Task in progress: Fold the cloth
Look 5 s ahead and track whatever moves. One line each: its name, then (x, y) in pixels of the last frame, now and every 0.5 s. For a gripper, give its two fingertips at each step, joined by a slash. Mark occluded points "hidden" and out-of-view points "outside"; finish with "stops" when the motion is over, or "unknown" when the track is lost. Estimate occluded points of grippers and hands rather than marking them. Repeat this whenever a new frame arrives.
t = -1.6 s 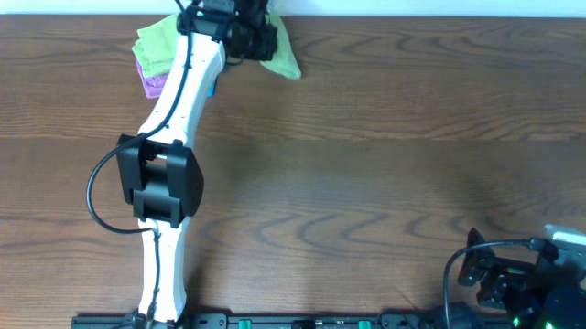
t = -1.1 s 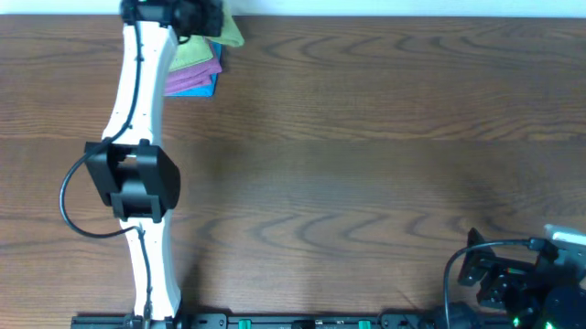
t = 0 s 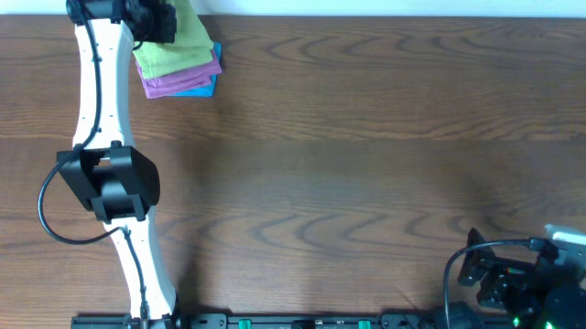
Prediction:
robot's left gripper: (169, 28)/(169, 28) (168, 50)/(169, 50) (138, 42)/(179, 49) (121, 29)/(165, 34) (96, 11)/(147, 13) (133, 23)/(179, 14) (164, 26)/(209, 18) (164, 45)/(209, 38) (53, 70)/(130, 65) (61, 174)/(133, 167) (97, 193)/(153, 182)

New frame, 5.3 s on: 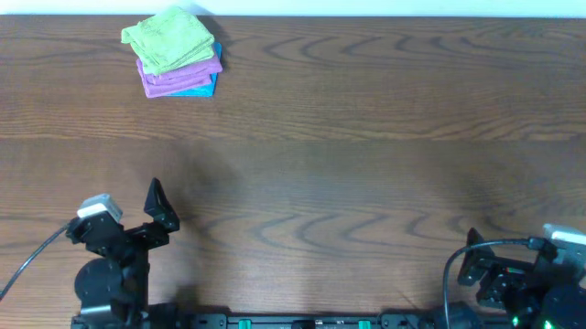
robot's left gripper: (108, 192)/(156, 178) (115, 199)/(159, 183) (126, 200)/(168, 186) stops
robot's right gripper: (472, 231)/(536, 243) (472, 231)/(536, 243) (472, 231)/(536, 243) (472, 231)/(536, 243) (472, 231)/(536, 243) (472, 231)/(536, 243) (478, 232)/(543, 248) (478, 200)/(539, 218) (453, 194)/(506, 208) (439, 200)/(488, 212) (438, 201)/(486, 213)

